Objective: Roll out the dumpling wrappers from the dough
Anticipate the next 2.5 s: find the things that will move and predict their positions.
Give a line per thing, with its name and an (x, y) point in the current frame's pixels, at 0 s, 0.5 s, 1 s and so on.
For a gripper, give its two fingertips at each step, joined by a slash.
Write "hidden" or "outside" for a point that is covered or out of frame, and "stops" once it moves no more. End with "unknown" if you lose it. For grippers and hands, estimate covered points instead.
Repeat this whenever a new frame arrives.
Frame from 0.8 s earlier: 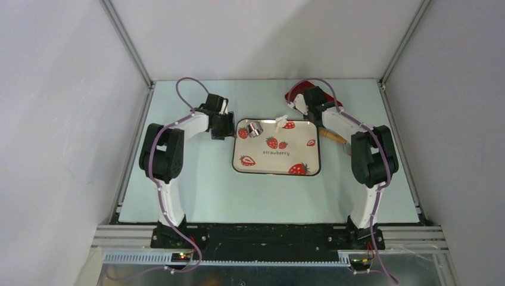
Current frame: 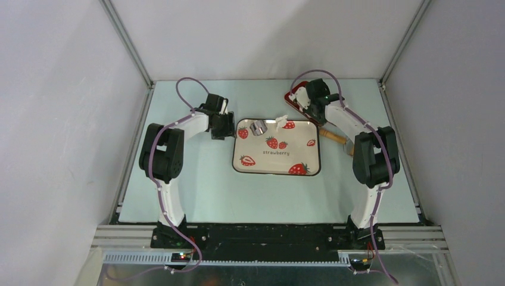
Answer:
metal scraper with red handle: hidden hidden (326, 112) (323, 148) (348, 176) (350, 180)
robot's left gripper: (224, 138)/(235, 136) (224, 138)/(235, 136) (218, 137)/(236, 135) (212, 132)/(230, 131) (197, 125)/(216, 130) (186, 134)/(206, 141)
robot's right gripper: (325, 119)/(328, 115) (331, 110)/(334, 107) (328, 124)/(331, 121) (331, 159)/(335, 155) (355, 186)/(358, 182) (349, 187)/(368, 173)

